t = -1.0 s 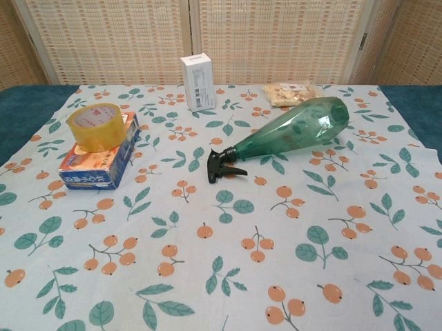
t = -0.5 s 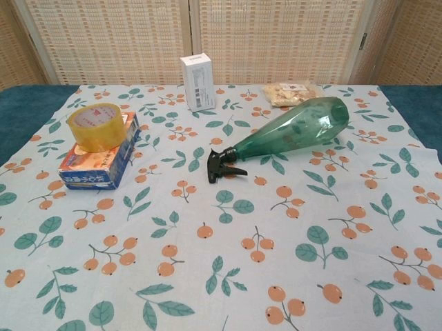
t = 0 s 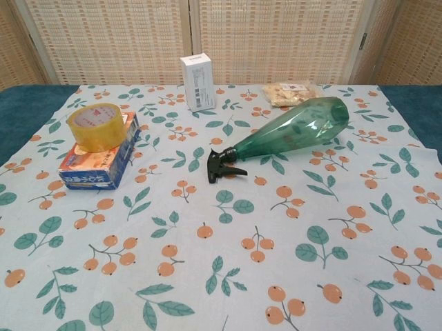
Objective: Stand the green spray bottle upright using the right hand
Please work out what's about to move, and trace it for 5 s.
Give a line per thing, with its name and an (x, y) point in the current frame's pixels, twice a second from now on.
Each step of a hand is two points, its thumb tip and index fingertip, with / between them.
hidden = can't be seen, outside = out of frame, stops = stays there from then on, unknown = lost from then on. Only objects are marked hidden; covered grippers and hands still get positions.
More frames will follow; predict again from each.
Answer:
green spray bottle: (289, 134) (289, 134) (289, 134) (289, 134) (289, 134) (290, 133) (285, 124) (267, 90) (274, 67) (287, 88) (275, 99)
right robot hand: outside (327, 106)/(280, 58) (301, 137)/(263, 99) (284, 147)/(252, 108) (276, 160)/(248, 126) (272, 156)/(260, 130) (262, 140)/(255, 112) (240, 94)/(244, 62) (267, 32)/(287, 17) (289, 54)/(314, 31) (274, 76)/(298, 43)

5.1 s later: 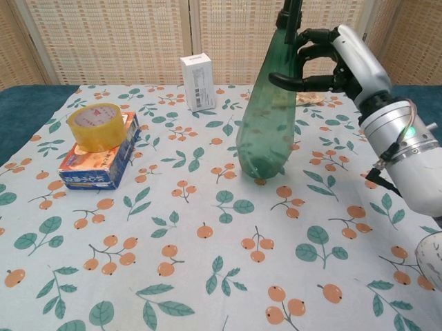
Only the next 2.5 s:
green spray bottle: (271, 99) (274, 106) (266, 108) stops
right robot hand: (270, 77)/(293, 44) (270, 87)/(290, 54) (264, 101)/(279, 55) (281, 112)/(292, 46) (303, 131)/(300, 63) outside

